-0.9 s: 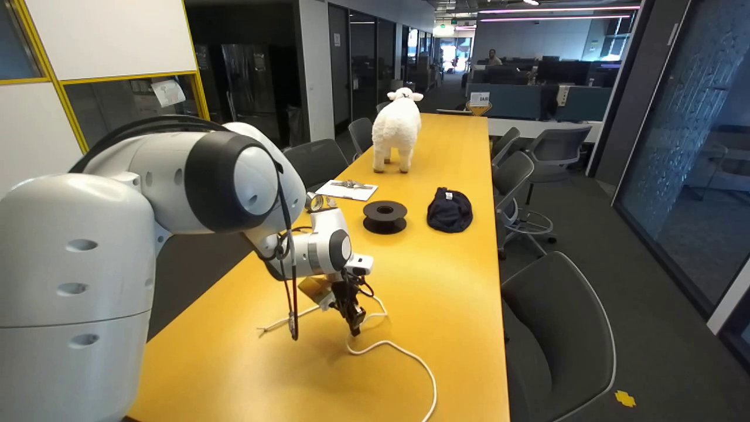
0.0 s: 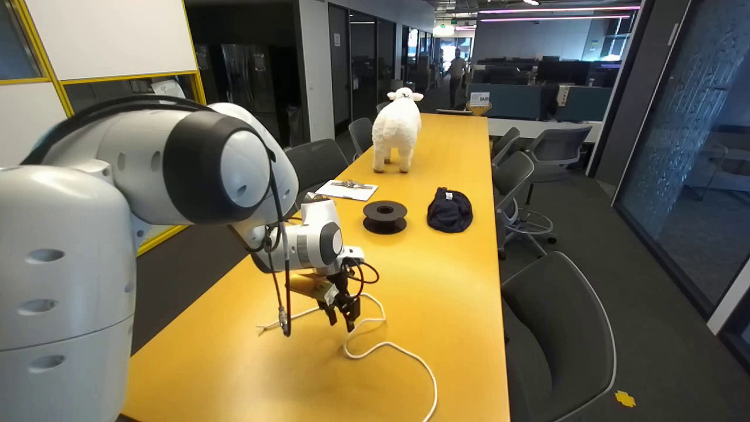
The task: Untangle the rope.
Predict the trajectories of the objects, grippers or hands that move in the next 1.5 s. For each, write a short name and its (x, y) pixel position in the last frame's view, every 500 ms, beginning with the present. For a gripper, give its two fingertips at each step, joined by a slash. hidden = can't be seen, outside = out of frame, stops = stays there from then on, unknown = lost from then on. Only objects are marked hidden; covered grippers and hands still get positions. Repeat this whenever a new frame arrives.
gripper: (351, 329)/(334, 324) (345, 329)/(311, 326) (304, 315)/(266, 308) (277, 312)/(234, 302)

